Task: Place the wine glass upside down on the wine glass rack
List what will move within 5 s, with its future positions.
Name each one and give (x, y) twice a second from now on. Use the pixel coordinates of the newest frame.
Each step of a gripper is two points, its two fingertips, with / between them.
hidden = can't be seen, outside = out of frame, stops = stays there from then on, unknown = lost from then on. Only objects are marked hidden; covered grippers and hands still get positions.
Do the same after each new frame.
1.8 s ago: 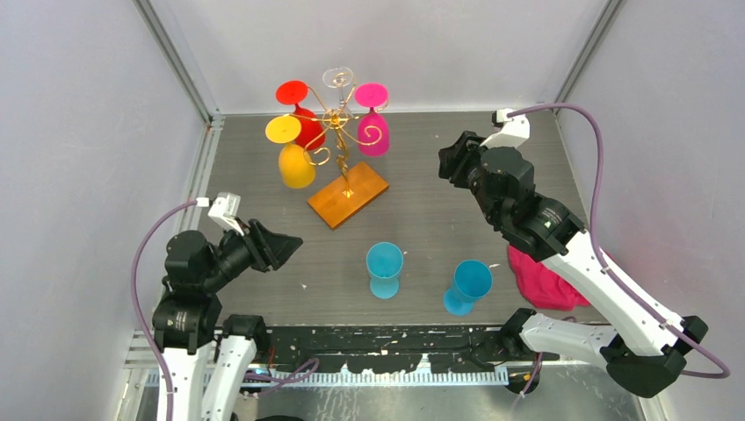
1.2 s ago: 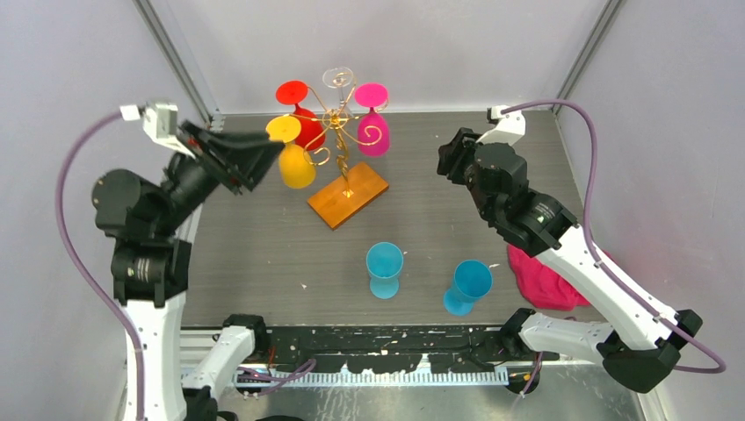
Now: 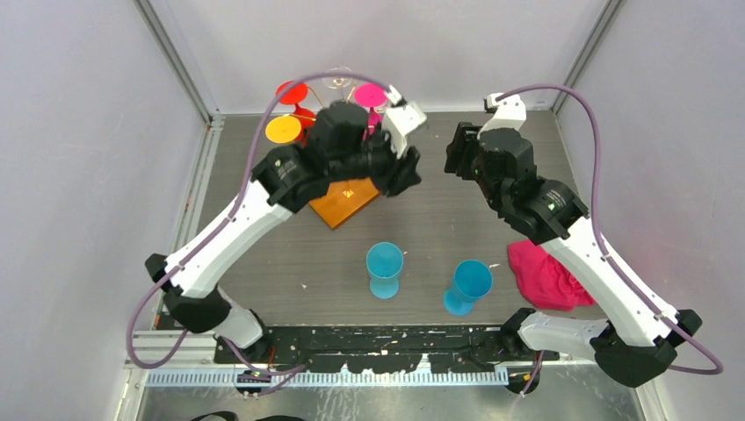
light blue wine glass: (384, 269) (384, 269) (384, 269) (385, 268) (387, 266) (382, 248) (361, 206) (337, 193) (335, 192) (333, 192) (339, 192)
robot's left gripper: (410, 162)/(420, 177) (375, 213)/(385, 227) (370, 243)/(380, 255) (370, 250)/(380, 260) (378, 258)/(379, 259) (359, 223)/(360, 223) (338, 200)/(339, 200) (317, 196)/(317, 196) (323, 198)/(323, 198) stops
robot's right gripper: (451, 147)/(476, 148) (491, 157)/(519, 163) (498, 165)/(525, 174) (498, 166)/(525, 174) (501, 167)/(528, 176) (502, 160)/(527, 170) (457, 146)/(474, 154) (420, 146)/(424, 158) (406, 140)/(396, 155) (397, 148)/(384, 162) (392, 155)/(381, 170)

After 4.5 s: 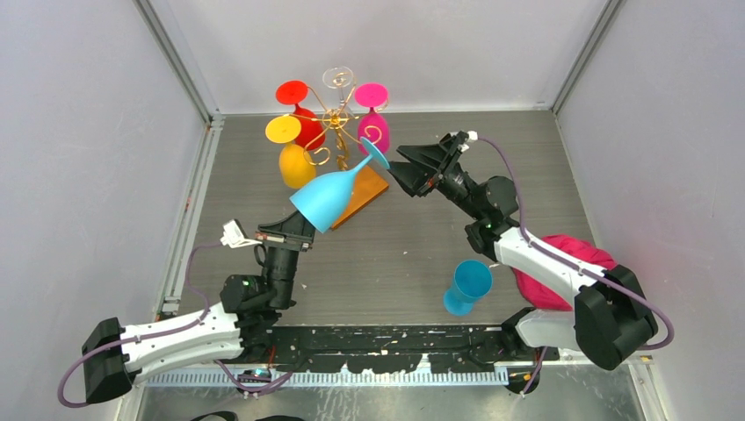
light blue wine glass: (333, 192) (340, 192) (338, 193) (336, 197) (341, 186) (347, 181) (351, 176) (347, 169) (340, 160) (331, 157) (323, 158)
robot's left gripper: (318, 196)/(318, 196) (324, 196)/(324, 196) (327, 196)/(327, 196) (322, 202)/(323, 199) (307, 216)/(310, 210) (299, 216)/(308, 208) (296, 222)/(310, 215) stops
robot's right gripper: (397, 149)/(384, 163) (392, 156)/(380, 170) (387, 158)/(381, 164) (382, 169)/(381, 170) (381, 165)/(381, 166) (375, 162)/(375, 163) (369, 167)/(369, 167) (353, 156)/(353, 156) (345, 141)/(346, 141) (333, 143)/(334, 143) (321, 146)/(322, 147)

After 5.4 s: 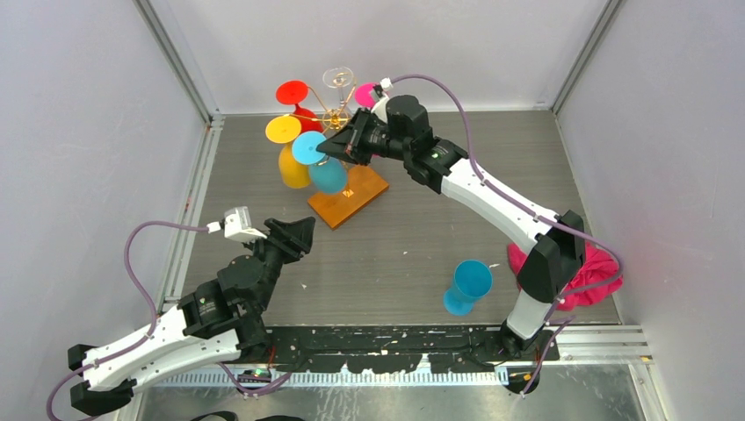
robot's left gripper: (299, 222)/(313, 217) (301, 222)/(315, 218) (302, 223)/(317, 218) (306, 222)/(322, 218) (306, 222)/(322, 218) (312, 221)/(330, 217) (345, 228)/(365, 231) (371, 241)/(392, 248) (417, 242)/(437, 255) (436, 251)/(456, 268) (447, 257)/(466, 276)
robot's right gripper: (319, 149)/(319, 150) (323, 155)/(323, 155) (329, 155)/(331, 157) (338, 156)/(346, 161) (345, 151)/(354, 157) (366, 157)/(376, 162) (424, 165)/(438, 167) (458, 182)/(475, 186) (502, 185)/(519, 193) (518, 179)/(532, 190) (524, 176)/(537, 188)

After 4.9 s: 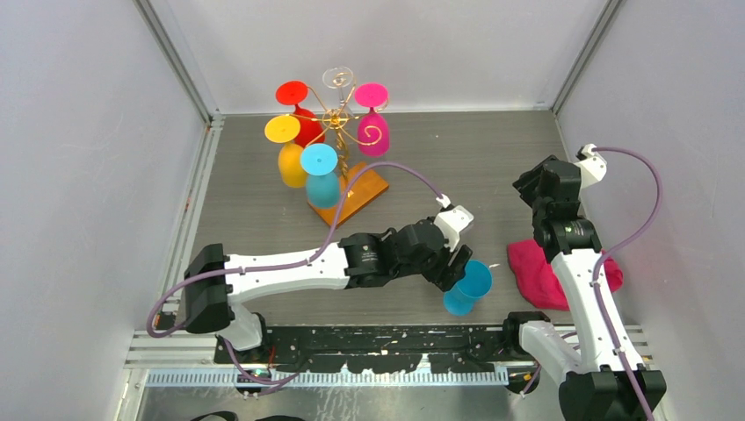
darker blue wine glass: (468, 287) (468, 287) (467, 288) (461, 291) (438, 278) (427, 248) (411, 226) (389, 217) (374, 208) (373, 205) (371, 203)
robot's left gripper: (445, 255)/(464, 274) (450, 261)/(469, 280) (450, 263)/(466, 280) (457, 270)/(457, 270) (430, 260)/(431, 261) (399, 215)/(400, 215) (387, 218)/(388, 218) (350, 214)/(350, 214) stops
robot's right gripper: (525, 176)/(537, 188) (528, 176)/(540, 189) (528, 176)/(541, 189) (529, 178)/(541, 191) (530, 177)/(543, 190) (502, 173)/(514, 186) (482, 168)/(491, 180) (468, 168)/(469, 180) (461, 168)/(454, 180) (456, 168)/(448, 178) (445, 180)/(436, 188)

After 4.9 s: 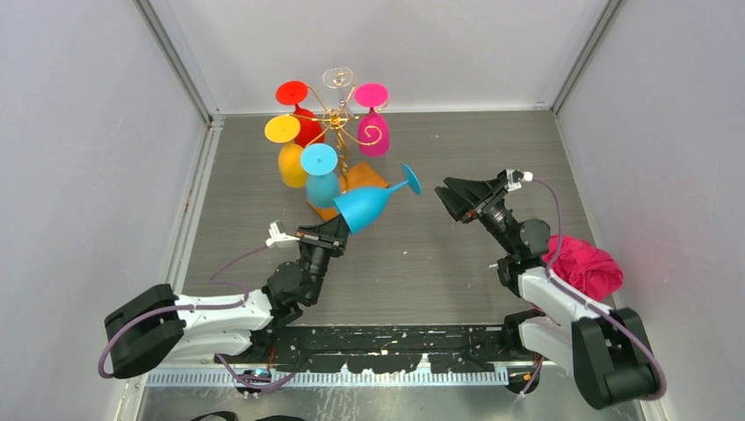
darker blue wine glass: (371, 204) (373, 202) (364, 205) (355, 205) (350, 207) (350, 208) (349, 207) (349, 207) (347, 211) (342, 217) (348, 203)
robot's left gripper: (350, 209)/(350, 208) (354, 207)/(354, 207) (347, 212)/(347, 211) (341, 213)/(341, 212) (337, 214)/(337, 214) (335, 217)/(335, 216) (337, 216)/(337, 216) (339, 215)/(338, 215) (335, 216)/(335, 216) (332, 224)/(331, 223) (320, 232)/(321, 226)
robot's right gripper: (446, 178)/(437, 186) (424, 193)/(419, 202) (418, 194)/(413, 203) (408, 192)/(403, 201) (405, 187)/(400, 196) (402, 186)/(396, 195) (397, 181)/(390, 191) (392, 172)/(383, 183) (388, 175)/(384, 179) (379, 184)/(379, 184) (381, 177)/(380, 177)

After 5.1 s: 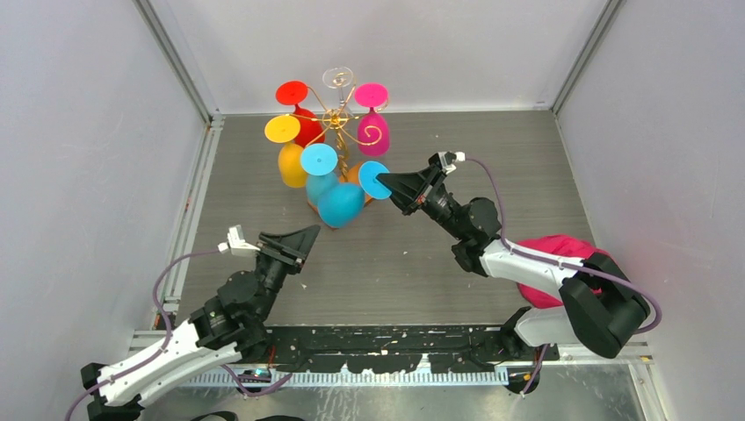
darker blue wine glass: (352, 197) (350, 194) (351, 195) (352, 195) (355, 195) (361, 194) (367, 193) (381, 188) (398, 174) (412, 154) (401, 140)
robot's left gripper: (315, 231)/(318, 225) (312, 240)/(319, 234) (308, 246)/(316, 240) (306, 247)/(314, 241) (300, 247)/(312, 240) (298, 248)/(312, 238) (298, 248)/(312, 238) (299, 246)/(316, 238) (301, 245)/(318, 237) stops
robot's right gripper: (378, 174)/(378, 175) (372, 172)/(371, 173) (369, 176)/(369, 176) (368, 175)/(368, 175) (368, 176)/(368, 177) (371, 177)/(371, 177) (377, 178)/(377, 178) (386, 171)/(386, 171) (397, 166)/(397, 166) (417, 136)/(418, 137) (404, 121)/(404, 122)

